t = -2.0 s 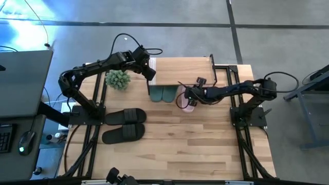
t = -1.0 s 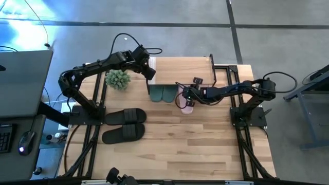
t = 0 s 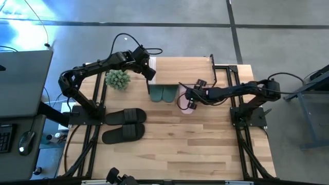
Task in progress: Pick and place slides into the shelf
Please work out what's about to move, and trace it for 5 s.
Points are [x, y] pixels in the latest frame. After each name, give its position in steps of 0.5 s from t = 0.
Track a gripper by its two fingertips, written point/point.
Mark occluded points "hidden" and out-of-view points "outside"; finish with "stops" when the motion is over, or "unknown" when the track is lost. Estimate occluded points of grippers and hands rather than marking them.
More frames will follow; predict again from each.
pink slide: [187, 98] [187, 98] [187, 98] [187, 98] [188, 93] [188, 91] stops
robot's right gripper: [190, 93]/[192, 90] [191, 102]/[193, 99] [188, 115]/[188, 115] [186, 112]/[186, 112] [187, 106]/[187, 106] [186, 107]/[186, 107] [189, 103]/[189, 103] [204, 89]/[204, 89] [218, 73]/[218, 73] [219, 69]/[219, 69] [218, 66]/[218, 66]

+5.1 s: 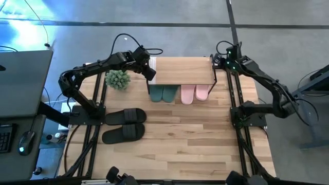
robot's right gripper: [218, 65]/[218, 65] [220, 61]/[220, 61] [222, 51]/[222, 51] [239, 49]/[239, 49] [234, 64]/[234, 64] [229, 63]/[229, 63] [226, 58]/[226, 58] [220, 62]/[220, 62] [216, 53]/[216, 53] [198, 89]/[198, 89] [190, 108]/[190, 108]

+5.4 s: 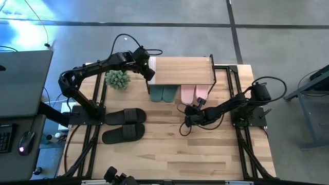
robot's right gripper: [189, 107]/[189, 107] [189, 101]/[189, 101] [187, 105]/[187, 105] [172, 110]/[172, 110] [164, 107]/[164, 107] [167, 103]/[167, 103] [172, 102]/[172, 102] [174, 103]/[174, 103] [161, 107]/[161, 107] [156, 106]/[156, 106] [156, 104]/[156, 104]

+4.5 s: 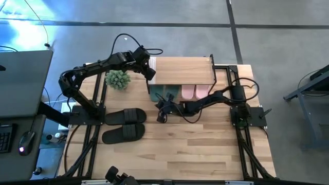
robot's left gripper: [146, 68]/[147, 69] [146, 69]/[148, 70] [146, 69]/[148, 70] [146, 69]/[148, 70] [146, 69]/[148, 70] [147, 68]/[149, 69] [148, 68]/[149, 69] [145, 73]/[147, 75] [142, 104]/[144, 106] [142, 106]/[144, 107] [149, 103]/[150, 105]
robot's right gripper: [156, 106]/[156, 106] [156, 104]/[156, 104] [159, 101]/[159, 101] [162, 101]/[162, 101] [155, 105]/[155, 105] [153, 104]/[153, 104] [154, 105]/[154, 105] [155, 111]/[155, 111] [176, 108]/[176, 108] [197, 105]/[197, 105] [203, 103]/[203, 103]

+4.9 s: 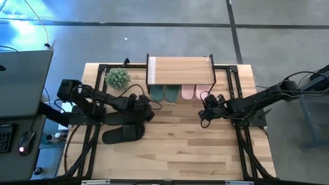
robot's left gripper: [147, 104]/[149, 106] [150, 102]/[151, 103] [152, 103]/[153, 104] [155, 102]/[156, 103] [149, 101]/[149, 102] [153, 102]/[153, 102] [154, 102]/[155, 102] [154, 103]/[154, 103] [154, 105]/[155, 106] [147, 115]/[148, 116] [132, 109]/[133, 110]

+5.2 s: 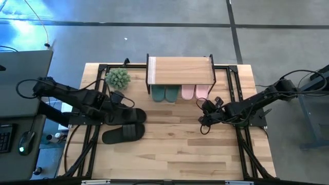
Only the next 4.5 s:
black slide: [126, 117] [126, 117] [126, 117] [126, 117] [126, 117] [133, 116] stops
robot's left gripper: [127, 109]/[128, 109] [123, 108]/[124, 108] [120, 114]/[123, 113] [123, 118]/[129, 117] [127, 117]/[131, 117] [133, 115]/[134, 115] [134, 113]/[134, 113] [133, 116]/[133, 116] [133, 114]/[133, 115] [135, 109]/[133, 114]

